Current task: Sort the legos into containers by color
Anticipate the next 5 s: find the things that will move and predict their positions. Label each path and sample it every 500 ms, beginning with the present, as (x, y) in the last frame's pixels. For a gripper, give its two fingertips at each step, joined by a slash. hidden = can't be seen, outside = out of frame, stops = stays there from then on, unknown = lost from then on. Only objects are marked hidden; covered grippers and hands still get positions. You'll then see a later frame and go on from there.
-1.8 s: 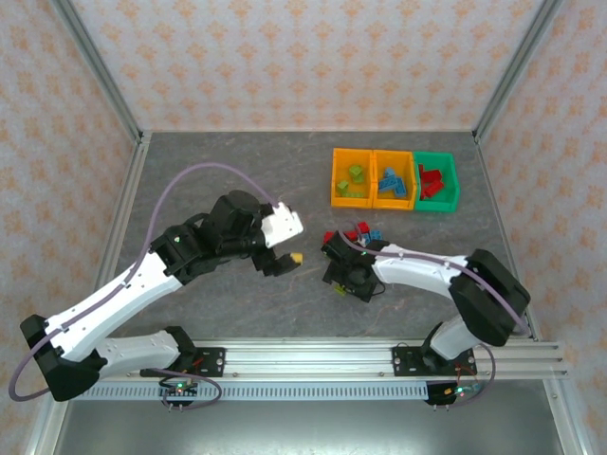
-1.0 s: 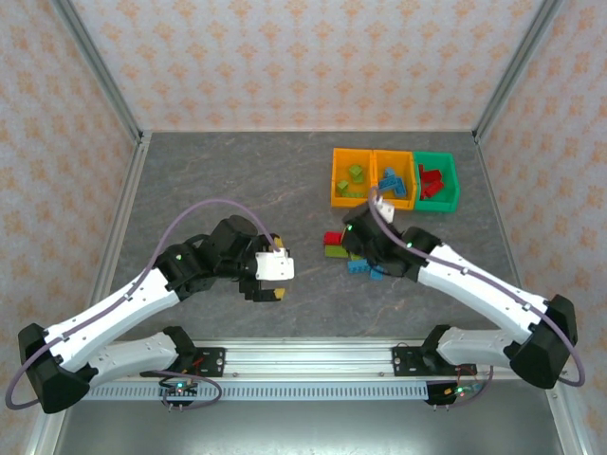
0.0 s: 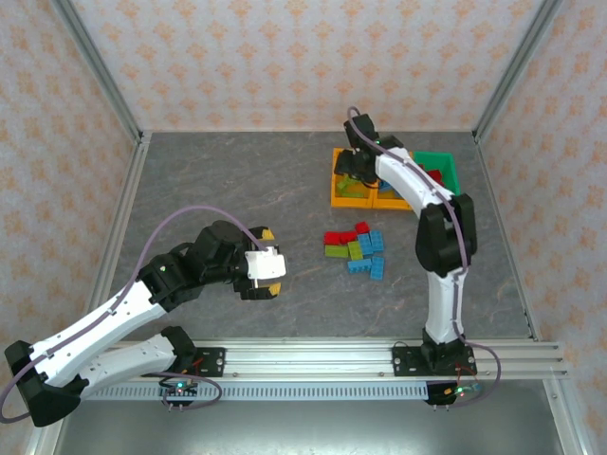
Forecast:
blue lego brick: (358, 265) (358, 265) (358, 265) (358, 265) hidden hidden hidden hidden (387, 175) stops
robot's left gripper: (273, 240)/(279, 281) (276, 243)/(281, 284) (278, 243)/(282, 284) (278, 243)/(282, 284) (278, 244)/(282, 285) (278, 240)/(284, 281) (272, 229)/(284, 268) stops
robot's right gripper: (342, 169)/(361, 174) (335, 231)/(360, 234) (345, 259)/(369, 269) (346, 258)/(363, 273) (357, 270)/(363, 277) (377, 216)/(383, 219) (390, 163)/(400, 166) (390, 181)/(411, 188) (370, 262)/(397, 269) (375, 271)/(385, 274) (402, 226)/(411, 231)

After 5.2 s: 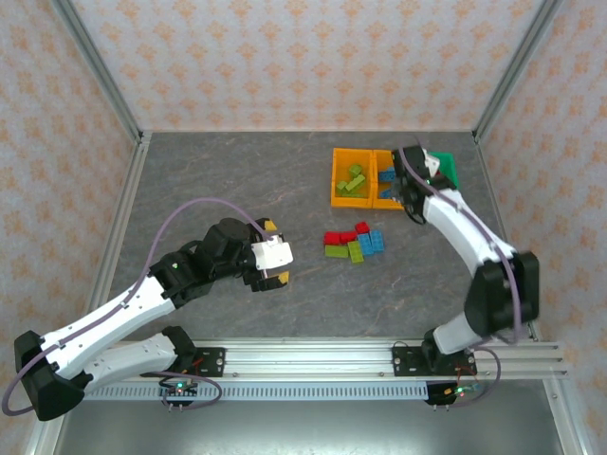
red lego brick: (332, 238) (332, 238) (332, 238) (332, 238) hidden hidden hidden (367, 205) (399, 189) (430, 173) (436, 169)
robot's left gripper: (276, 231)/(287, 270) (274, 230)/(285, 270) (285, 204)/(311, 228) (314, 222)/(340, 233) (318, 237)/(337, 243) (322, 234)/(334, 238) (350, 200)/(357, 213) (364, 205)/(366, 223) (365, 193)/(373, 230) (338, 204)/(353, 242) (309, 203)/(336, 230)
robot's right gripper: (404, 189)/(413, 194) (389, 165)/(409, 172) (399, 205)/(424, 217) (402, 250)/(427, 263) (402, 253)/(427, 268) (399, 247)/(424, 264) (371, 209)/(394, 227) (361, 209)/(373, 221) (372, 206)/(376, 209) (444, 172)/(449, 178) (439, 158)/(453, 170)

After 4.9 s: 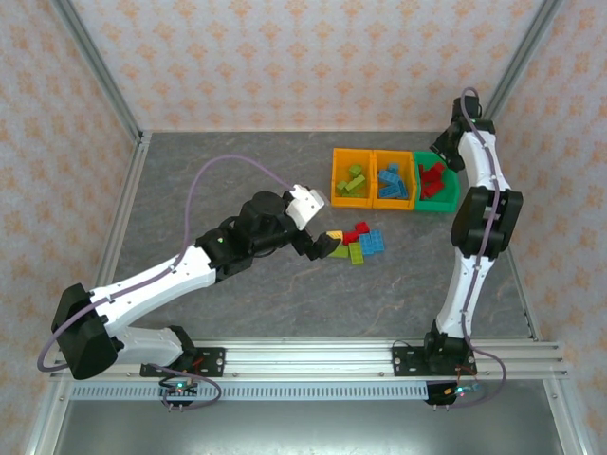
blue lego brick: (377, 241) (377, 241) (377, 241) (381, 241) (379, 242) (379, 239) (391, 210) (393, 165) (387, 167) stops
robot's left gripper: (316, 201)/(340, 232) (283, 197)/(308, 233) (288, 226)/(299, 267) (288, 229)/(297, 270) (288, 229)/(297, 270) (288, 229)/(298, 270) (290, 229)/(299, 270) (289, 227)/(300, 267) (296, 214)/(315, 239) (326, 238)/(342, 258) (329, 247)/(338, 263)
robot's right gripper: (439, 152)/(452, 164) (402, 202)/(422, 214) (373, 234)/(395, 240) (376, 235)/(392, 241) (372, 237)/(389, 243) (374, 238)/(387, 242) (395, 196)/(403, 198) (394, 156)/(412, 160) (390, 183)/(415, 191) (392, 237)/(416, 247) (394, 238)/(419, 250)

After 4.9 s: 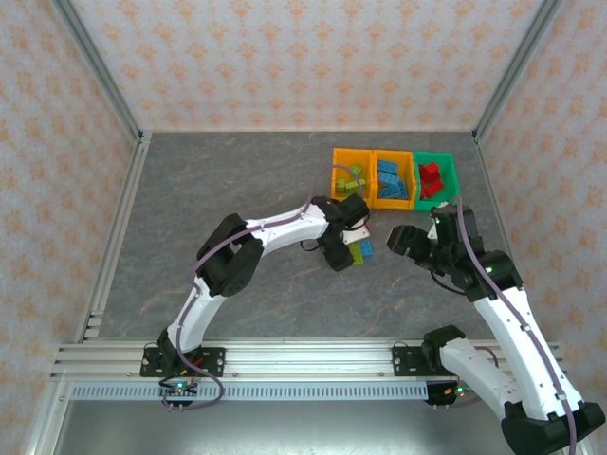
lime green lego brick: (355, 253) (355, 253) (355, 253) (355, 253) (355, 253) hidden hidden hidden hidden (345, 167) (345, 167)
robot's left gripper: (329, 244)/(340, 263) (329, 259)/(333, 266) (346, 185)/(353, 192) (343, 156)/(357, 165) (314, 162)/(332, 171) (294, 218)/(308, 247) (290, 239)/(295, 279) (287, 237)/(293, 278) (282, 228)/(292, 268) (280, 226)/(290, 265) (277, 224)/(290, 262)
robot's right gripper: (394, 238)/(418, 250) (394, 238)/(418, 250) (394, 237)/(418, 250) (397, 236)/(421, 250) (383, 246)/(407, 258) (351, 259)/(376, 262) (348, 257)/(356, 258) (355, 199)/(364, 202) (345, 164)/(356, 168) (347, 173)/(366, 180) (357, 239)/(378, 243)

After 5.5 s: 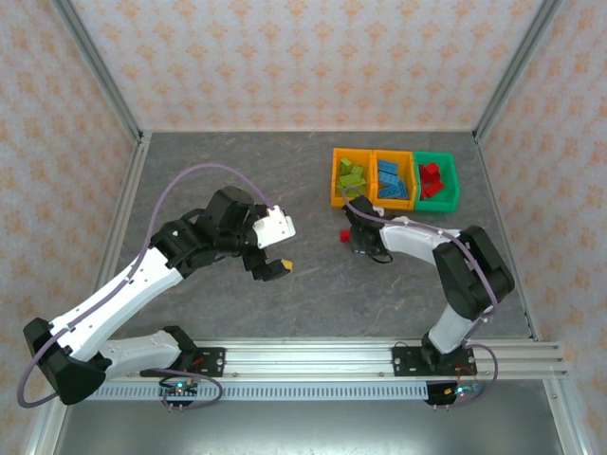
blue lego brick: (364, 244) hidden hidden hidden (384, 186) (384, 186) hidden (384, 188) (384, 188) hidden (384, 188)
small red lego brick: hidden (361, 227) (361, 227) (361, 227) (361, 227) (362, 228) hidden hidden hidden (440, 196) (440, 196)
robot's right gripper: (361, 243)/(369, 244) (395, 196)/(403, 199) (387, 158)/(403, 162) (376, 190)/(398, 195) (353, 221)/(378, 227) (357, 224)/(373, 227) (368, 230)/(377, 232) (424, 174)/(432, 179) (436, 166)/(452, 176) (389, 183)/(416, 195) (338, 229)/(370, 235)

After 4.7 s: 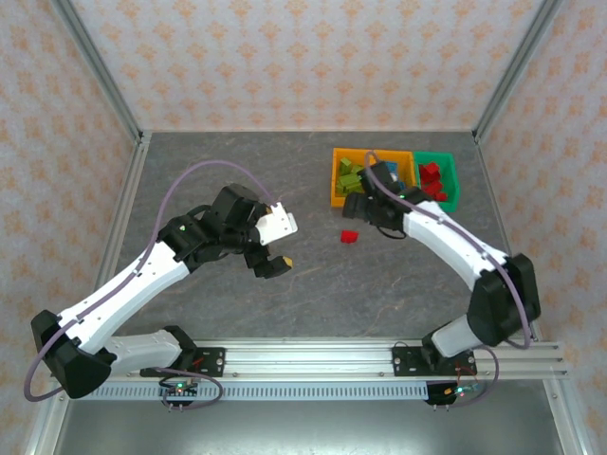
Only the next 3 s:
red lego brick: (349, 236) (349, 236) (349, 238) hidden hidden (431, 191) (432, 189)
robot's left gripper: (276, 224)/(290, 260) (276, 224)/(290, 260) (276, 224)/(290, 260) (276, 224)/(290, 260) (272, 220)/(287, 256) (214, 198)/(251, 212) (177, 215)/(213, 215)
robot's right gripper: (353, 208)/(383, 215) (339, 235)/(367, 240) (345, 232)/(359, 236) (368, 207)/(382, 214) (437, 160)/(450, 171) (435, 175)/(460, 194) (429, 222)/(460, 236)

